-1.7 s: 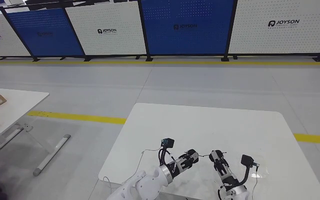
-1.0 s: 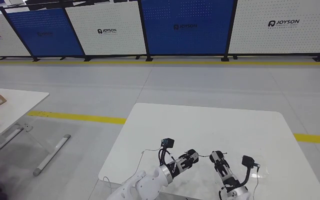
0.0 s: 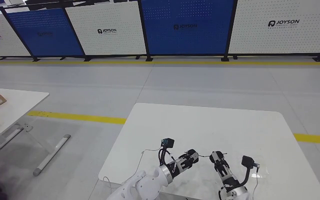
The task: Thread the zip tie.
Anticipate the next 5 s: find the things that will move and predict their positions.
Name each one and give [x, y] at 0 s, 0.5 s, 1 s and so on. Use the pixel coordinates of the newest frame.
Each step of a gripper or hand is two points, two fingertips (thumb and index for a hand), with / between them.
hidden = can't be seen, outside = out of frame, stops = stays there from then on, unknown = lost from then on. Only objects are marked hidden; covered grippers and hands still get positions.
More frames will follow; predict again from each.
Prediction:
hand on the left: [197, 154]/[197, 156] [197, 154]/[197, 156] [197, 154]/[197, 156] [197, 154]/[197, 156] [197, 154]/[197, 156] [197, 154]/[197, 156] [198, 154]/[198, 156] [200, 154]/[197, 154] [202, 155]/[198, 155] stops
robot's left gripper: [199, 152]/[199, 152] [199, 152]/[199, 152] [199, 152]/[199, 152] [199, 152]/[199, 152] [199, 152]/[199, 152] [199, 152]/[199, 152] [200, 152]/[200, 152] [200, 152]/[200, 152] [199, 154]/[205, 154] [203, 154]/[204, 154] [205, 156]/[205, 156]

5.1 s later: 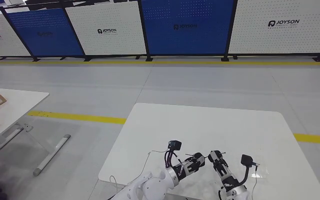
black zip tie: [195, 156] [195, 155] [194, 153] [194, 154] [194, 154] [195, 153] [196, 151] [196, 152] [196, 153] [195, 151] [193, 148]
black zip tie: [214, 155] [212, 155] [211, 154] [212, 155] [212, 155] [212, 155] [211, 155] [212, 156] [212, 156] [211, 153] [210, 149]
hand on the left: [203, 157]/[202, 157] [203, 156]/[202, 156] [202, 154]/[201, 154] [202, 155]/[201, 155] [202, 156]/[201, 155] [201, 154]/[199, 154] [201, 152]/[197, 151] [201, 153]/[198, 152] [201, 154]/[199, 153] [200, 152]/[198, 152] [197, 148]/[196, 149]
hand on the right: [212, 152]/[212, 155] [210, 152]/[211, 155] [210, 150]/[215, 155] [213, 152]/[214, 155] [214, 153]/[213, 156] [214, 154]/[213, 156] [214, 154]/[214, 156] [213, 154]/[213, 157] [212, 154]/[212, 157] [215, 155]/[218, 158] [219, 155]/[228, 161]
robot's left gripper: [205, 156]/[206, 156] [205, 155]/[205, 155] [203, 152]/[203, 152] [202, 153]/[202, 153] [204, 154]/[204, 154] [199, 154]/[206, 154] [199, 151]/[202, 151] [200, 151]/[201, 151] [203, 154]/[204, 154] [201, 151]/[201, 151] [197, 146]/[198, 146]
robot's right gripper: [211, 151]/[211, 151] [209, 151]/[209, 151] [209, 150]/[215, 155] [213, 151]/[213, 151] [212, 152]/[212, 152] [214, 152]/[214, 152] [213, 152]/[213, 152] [213, 153]/[213, 153] [211, 153]/[211, 153] [211, 152]/[214, 153] [219, 155]/[225, 160]

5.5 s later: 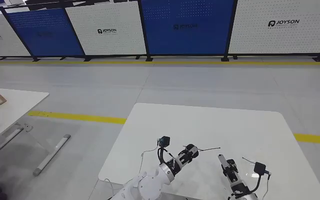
black zip tie: [193, 148] [193, 148] [193, 148] [193, 148] [194, 148] [196, 147] [198, 149] [201, 150] [199, 149] [202, 152] [202, 152]
black zip tie: [210, 149] [210, 149] [210, 149] [210, 149] [210, 149] [213, 147] [217, 150] [219, 150] stops
hand on the left: [197, 148]/[196, 149] [197, 148]/[196, 149] [197, 148]/[196, 149] [197, 148]/[196, 150] [197, 148]/[197, 149] [199, 147]/[198, 149] [202, 149]/[201, 150] [204, 150]/[203, 151] [203, 149]/[202, 150] [206, 152]/[204, 152] [206, 152]/[204, 152]
hand on the right: [219, 155]/[228, 161] [219, 155]/[228, 161] [219, 155]/[228, 161] [219, 155]/[228, 161] [216, 156]/[226, 161] [210, 159]/[224, 162] [207, 157]/[226, 160] [209, 156]/[226, 160] [207, 155]/[214, 157] [209, 154]/[213, 155] [209, 154]/[211, 154]
robot's left gripper: [197, 146]/[198, 146] [197, 146]/[198, 146] [197, 146]/[198, 146] [197, 146]/[198, 146] [198, 147]/[199, 147] [199, 144]/[199, 144] [203, 147]/[203, 147] [205, 148]/[205, 148] [204, 147]/[204, 147] [207, 150]/[207, 150] [207, 150]/[207, 150]
robot's right gripper: [219, 155]/[225, 160] [219, 155]/[225, 160] [219, 155]/[225, 160] [219, 155]/[225, 160] [214, 156]/[224, 159] [210, 159]/[226, 159] [206, 158]/[227, 156] [207, 157]/[228, 156] [205, 156]/[215, 154] [206, 153]/[214, 152] [209, 153]/[209, 153]

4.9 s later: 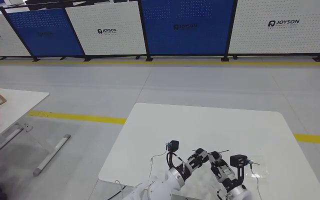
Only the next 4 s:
black zip tie: [202, 152] [202, 152] [204, 152] [203, 151] [202, 150] [202, 151] [192, 146] [175, 139] [172, 137]
black zip tie: [218, 152] [215, 152] [217, 152] [215, 152] [212, 152] [211, 153] [199, 147] [181, 140] [178, 139]
hand on the left: [206, 152]/[204, 152] [206, 152]/[204, 152] [208, 152]/[206, 152] [207, 151]/[205, 151] [206, 150]/[205, 150] [206, 150]/[205, 151] [194, 145]/[193, 146] [177, 138]/[176, 139] [174, 136]/[173, 137]
hand on the right: [209, 154]/[211, 154] [209, 154]/[211, 154] [209, 155]/[211, 154] [209, 155]/[211, 154] [209, 155]/[211, 154] [209, 155]/[211, 155] [224, 153]/[235, 157] [264, 152]/[273, 160] [270, 152]/[278, 161]
robot's left gripper: [207, 150]/[207, 150] [207, 150]/[207, 150] [209, 150]/[209, 150] [209, 149]/[209, 149] [208, 147]/[208, 147] [209, 149]/[209, 149] [196, 142]/[196, 142] [175, 135]/[175, 134] [174, 134]/[174, 134]
robot's right gripper: [207, 153]/[210, 152] [208, 153]/[208, 153] [207, 153]/[207, 153] [207, 153]/[207, 153] [207, 154]/[207, 154] [206, 154]/[207, 154] [218, 152]/[233, 150] [268, 152]/[280, 158] [269, 153]/[281, 158]

